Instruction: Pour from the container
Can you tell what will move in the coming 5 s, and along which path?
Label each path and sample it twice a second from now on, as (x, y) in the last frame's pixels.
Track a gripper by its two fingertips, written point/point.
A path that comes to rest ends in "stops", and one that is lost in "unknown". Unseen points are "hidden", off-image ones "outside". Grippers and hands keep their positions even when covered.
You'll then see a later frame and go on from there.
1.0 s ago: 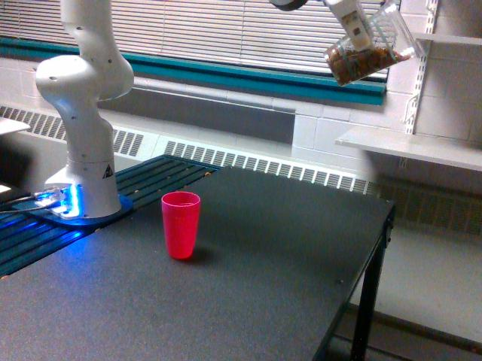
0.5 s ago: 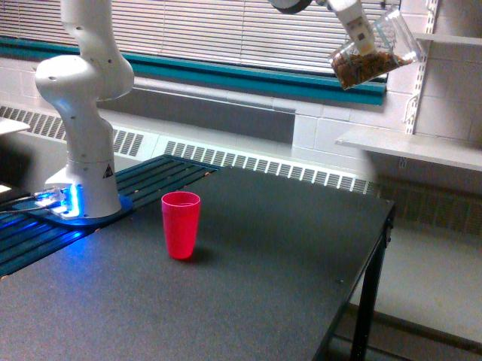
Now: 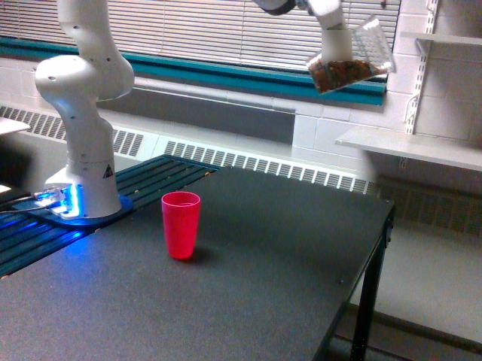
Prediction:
clear plastic container: (350, 57) (312, 52) (273, 62) (241, 70) (209, 82) (183, 93) (168, 99) (157, 103) (154, 107) (151, 119) (148, 126)
gripper: (348, 74)/(349, 75) (310, 65)/(311, 67) (271, 78)/(272, 79) (242, 80)/(243, 81) (208, 94)/(210, 94) (181, 103)/(183, 104) (163, 110)/(165, 111) (155, 111)/(156, 111) (152, 116)/(154, 116) (148, 127)/(150, 126) (145, 133)/(147, 132)

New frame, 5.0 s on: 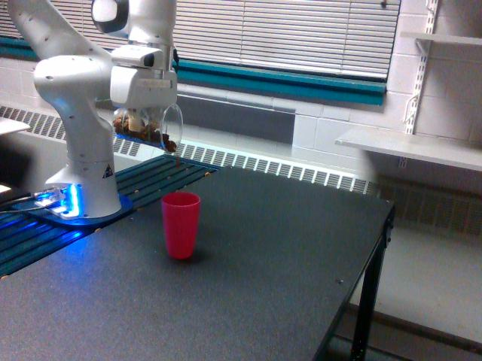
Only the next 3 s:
clear plastic container: (148, 126) (149, 131) (149, 136) (149, 139) (148, 142) (148, 145) (146, 146)
gripper: (145, 133)/(147, 132) (145, 138)/(147, 138) (146, 142)/(148, 141) (147, 145)/(148, 144) (146, 148)/(147, 148) (144, 150)/(146, 149) (142, 151)/(144, 150)

